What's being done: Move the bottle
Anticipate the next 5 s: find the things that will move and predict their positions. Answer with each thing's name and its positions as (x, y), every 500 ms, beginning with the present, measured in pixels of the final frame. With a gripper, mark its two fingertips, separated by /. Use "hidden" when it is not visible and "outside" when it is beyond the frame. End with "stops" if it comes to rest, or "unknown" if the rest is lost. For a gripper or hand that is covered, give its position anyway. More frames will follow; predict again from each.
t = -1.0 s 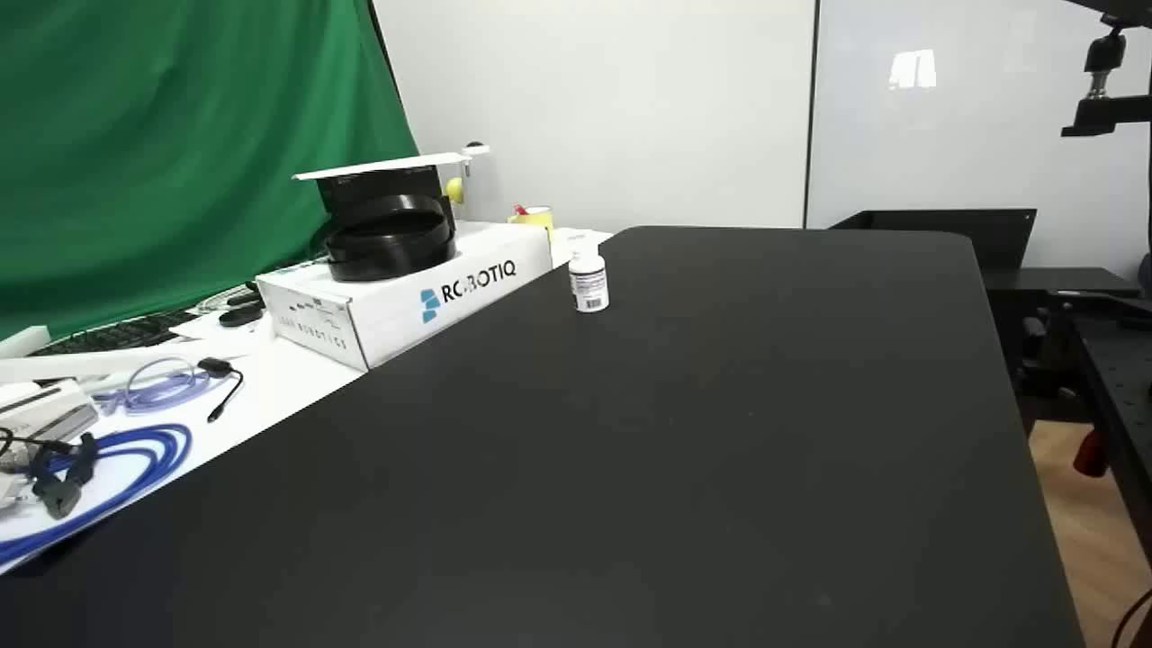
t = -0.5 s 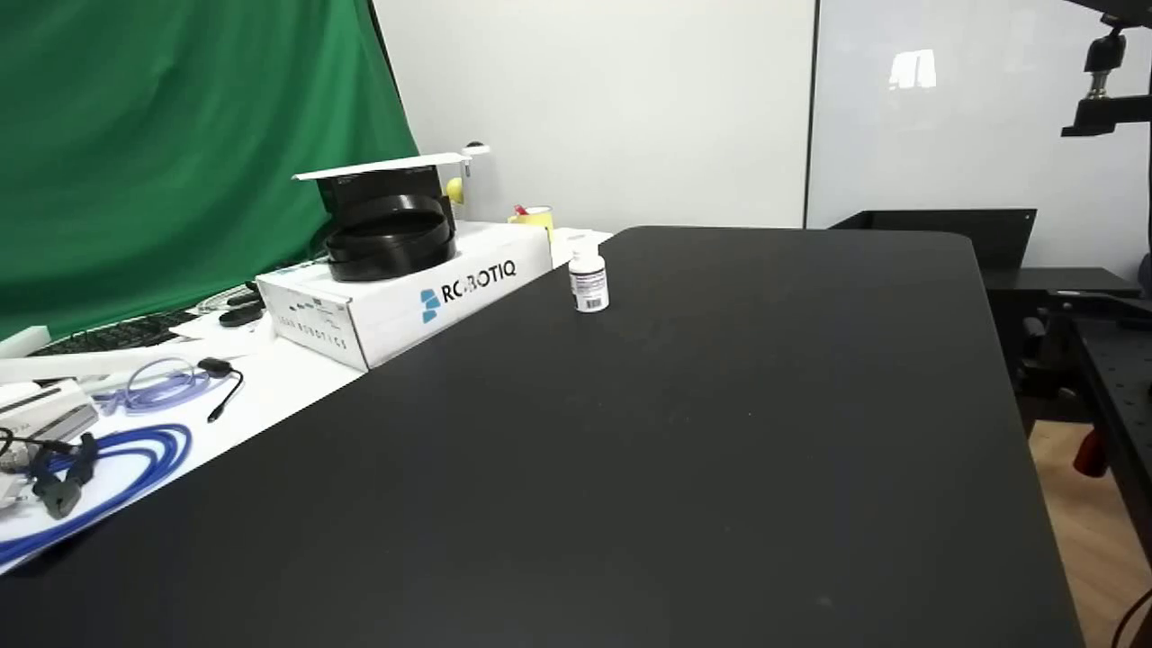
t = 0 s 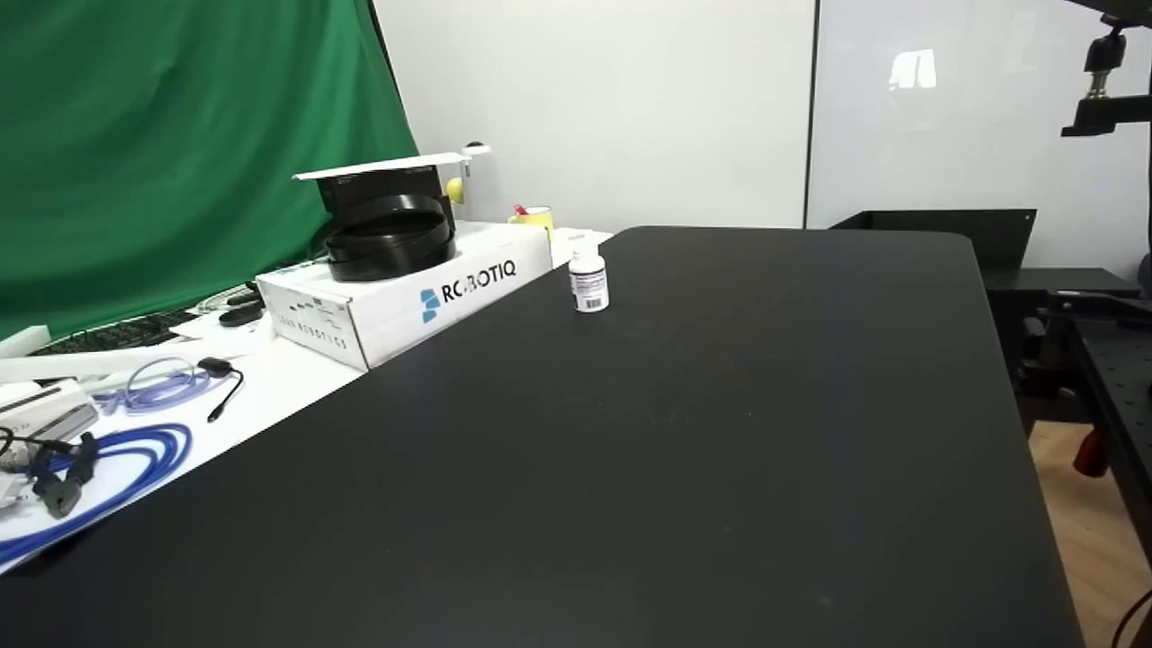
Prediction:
gripper: outside (710, 25)/(648, 28) (671, 85)/(612, 93) (662, 94)/(604, 103) (648, 100)/(590, 109) (598, 166)/(543, 175) (594, 206)/(545, 218) (610, 228)/(561, 242) (599, 246)/(557, 258) (588, 255)/(566, 262) (581, 243)/(558, 251)

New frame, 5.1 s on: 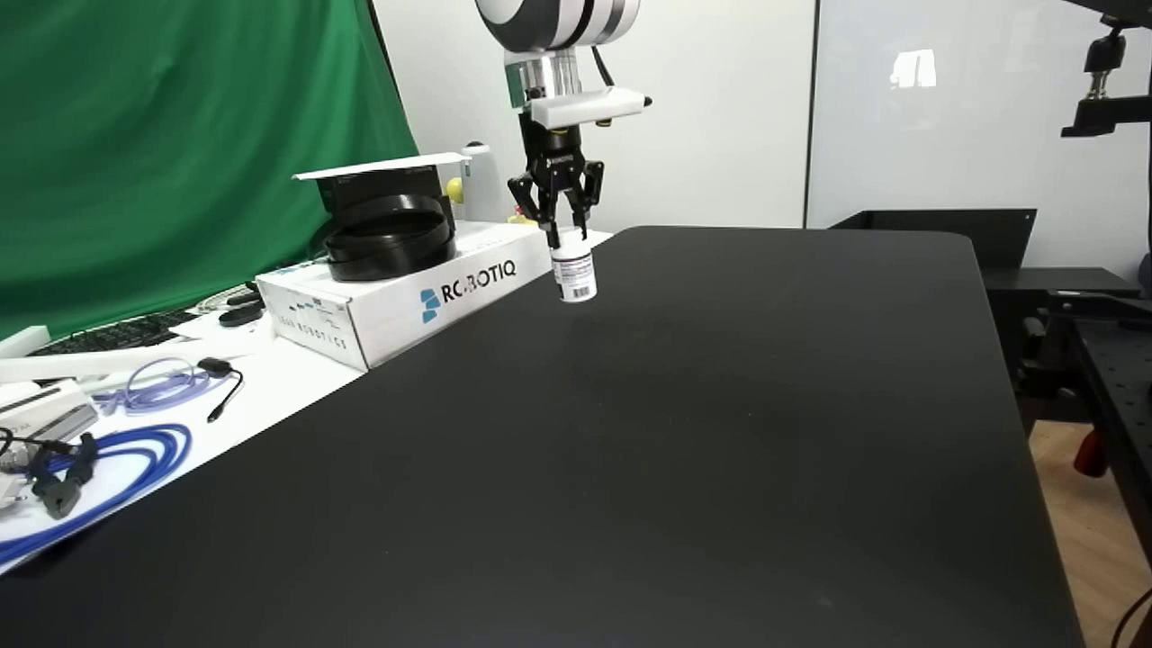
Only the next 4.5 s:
white pill bottle: (572, 266) (590, 253) (671, 274) (796, 309) (848, 324) (848, 327) (848, 339) stops
gripper: (580, 240)/(556, 247) (596, 222)/(571, 230) (676, 239)/(653, 249) (800, 269)/(781, 282) (849, 280)/(834, 295) (850, 286)/(836, 300) (849, 296)/(836, 311) (854, 296)/(839, 318) (858, 228)/(831, 257) (867, 191)/(842, 216)

